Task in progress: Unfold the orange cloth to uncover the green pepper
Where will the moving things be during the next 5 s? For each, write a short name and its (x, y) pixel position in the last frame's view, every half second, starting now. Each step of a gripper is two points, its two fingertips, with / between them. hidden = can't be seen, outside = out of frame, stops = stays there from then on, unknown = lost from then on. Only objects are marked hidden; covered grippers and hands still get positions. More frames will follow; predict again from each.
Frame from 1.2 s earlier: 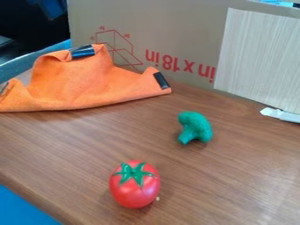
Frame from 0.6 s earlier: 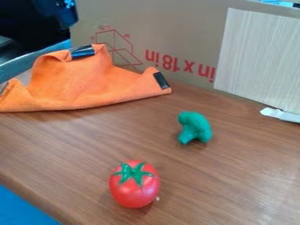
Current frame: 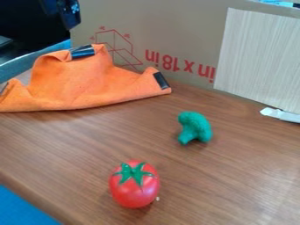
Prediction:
orange cloth: (82, 84) (82, 84) (82, 84) (82, 84) (81, 84) (81, 84) (81, 81) (83, 82) (86, 85) (83, 91) (76, 97)
black robot gripper: (73, 27)/(51, 13) (76, 34)/(55, 20) (79, 44)/(59, 28) (83, 57)/(64, 41) (85, 57)/(73, 49) (86, 53)/(77, 50) (85, 49)/(75, 47) (75, 59)/(68, 55) (62, 78)/(61, 71) (55, 87)/(57, 79) (54, 122)/(59, 108)

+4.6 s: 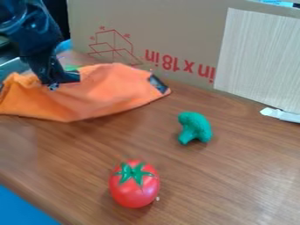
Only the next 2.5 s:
orange cloth: (82, 92) (75, 99) (71, 107) (67, 114) (65, 119) (62, 123)
black robot gripper: (53, 89)/(56, 80) (54, 128)/(59, 113) (54, 162)/(59, 140) (56, 183)/(59, 157) (66, 152)/(58, 132) (74, 128)/(57, 112)

